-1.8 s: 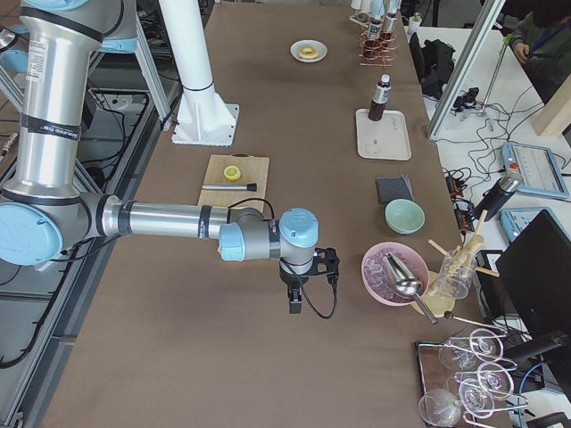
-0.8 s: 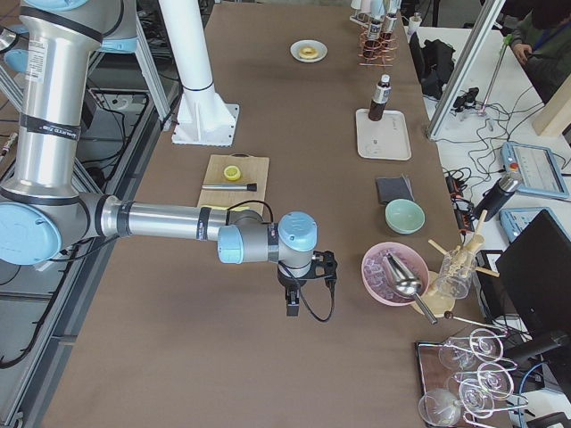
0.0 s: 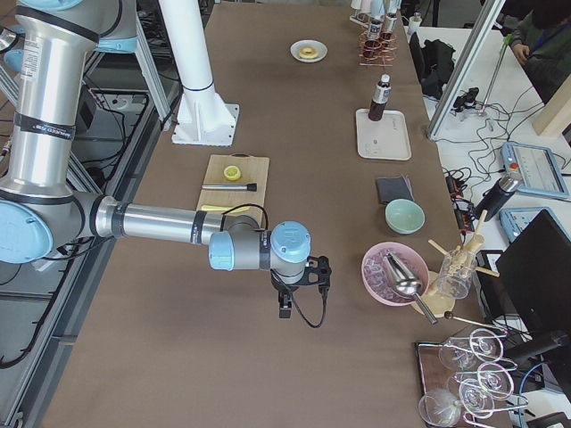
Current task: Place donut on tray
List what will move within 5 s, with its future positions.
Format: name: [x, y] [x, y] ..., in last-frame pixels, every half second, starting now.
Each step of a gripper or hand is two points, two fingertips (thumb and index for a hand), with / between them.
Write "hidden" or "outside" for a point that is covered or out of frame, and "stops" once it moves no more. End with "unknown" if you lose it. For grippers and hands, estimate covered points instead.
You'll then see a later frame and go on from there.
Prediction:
robot's left gripper: outside outside outside outside [329, 4]/[325, 10] [322, 30]/[318, 34] [318, 37]/[315, 39] [314, 41]/[312, 43] stops
robot's right gripper: [285, 280]/[284, 310] [297, 280]/[296, 312] [303, 286]/[303, 319] [292, 283]/[300, 316] [309, 260]/[309, 291] [313, 249]/[312, 278] stops

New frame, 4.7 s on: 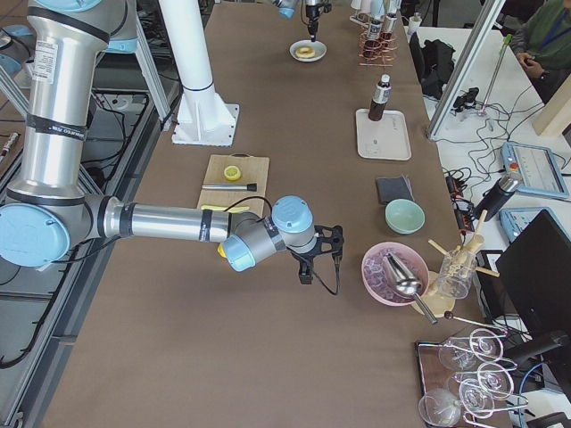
white plate with donut: [308, 51] [313, 56] [317, 61] [322, 67] [313, 85] [305, 103] [298, 115] [297, 116] stops
person's hand: [534, 57]/[533, 67] [535, 60]/[534, 70] [536, 63]/[536, 74] [537, 66]/[538, 78] [540, 66]/[540, 77] [542, 65]/[541, 77] [542, 65]/[541, 77] [537, 65]/[538, 77] [533, 65]/[535, 77] outside outside
robot's left gripper: [314, 43]/[313, 43] [318, 42]/[318, 42] [323, 42]/[323, 42] [325, 58]/[325, 58] [318, 82]/[318, 82] [308, 96]/[308, 96] [301, 100]/[301, 100] [300, 100]/[299, 100] [298, 101]/[298, 101] stops
robot's right gripper: [311, 249]/[310, 277] [317, 242]/[314, 269] [330, 213]/[326, 238] [334, 160]/[328, 183] [328, 118]/[320, 139] [320, 109]/[312, 127] [314, 115]/[308, 129] [305, 125]/[302, 135] [300, 128]/[298, 137] [296, 126]/[294, 133] [295, 129]/[294, 135]

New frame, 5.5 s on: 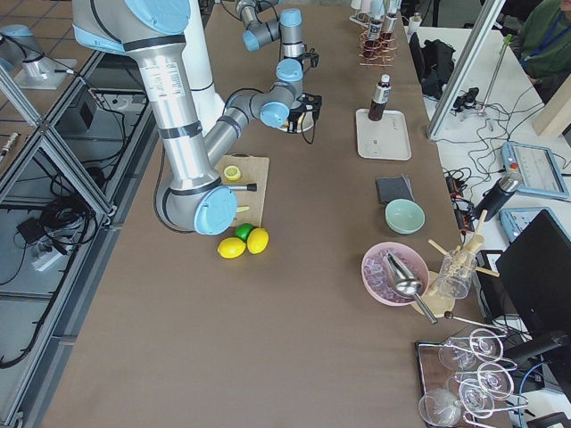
white plate with donut: [293, 118] [303, 119] [314, 119] [325, 120] [348, 124] [371, 128] [386, 131] stops
robot's left gripper: [295, 102]/[295, 103] [294, 100]/[294, 101] [301, 84]/[297, 88] [313, 59]/[308, 62] [316, 50]/[309, 54] [316, 49]/[309, 53] [316, 50]/[310, 54] [317, 49]/[311, 53] [329, 32]/[322, 36] [340, 5]/[333, 11] outside
robot's right gripper: [295, 132]/[294, 133] [296, 131]/[295, 132] [296, 131]/[296, 132] [317, 134]/[316, 135] [353, 136]/[353, 137] [372, 137]/[371, 138] [370, 141]/[369, 141] [374, 137]/[366, 145] [375, 140]/[365, 155] [364, 172]/[359, 190] [343, 223]/[346, 247]

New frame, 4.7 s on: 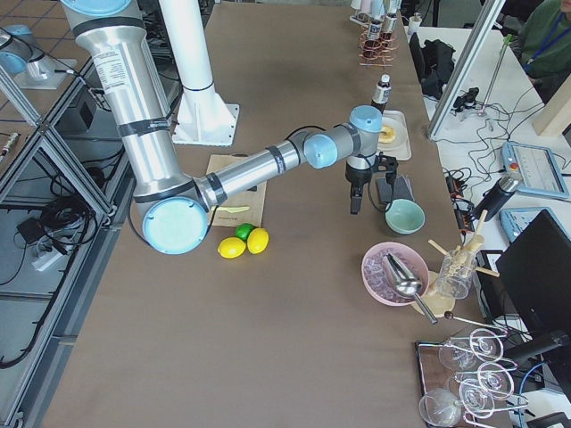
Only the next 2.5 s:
robot's left gripper: outside/[333, 1] outside outside stops
robot's right gripper: [355, 192]/[354, 213] [329, 250]/[334, 278] [299, 288]/[300, 321] [295, 292]/[295, 325] stops

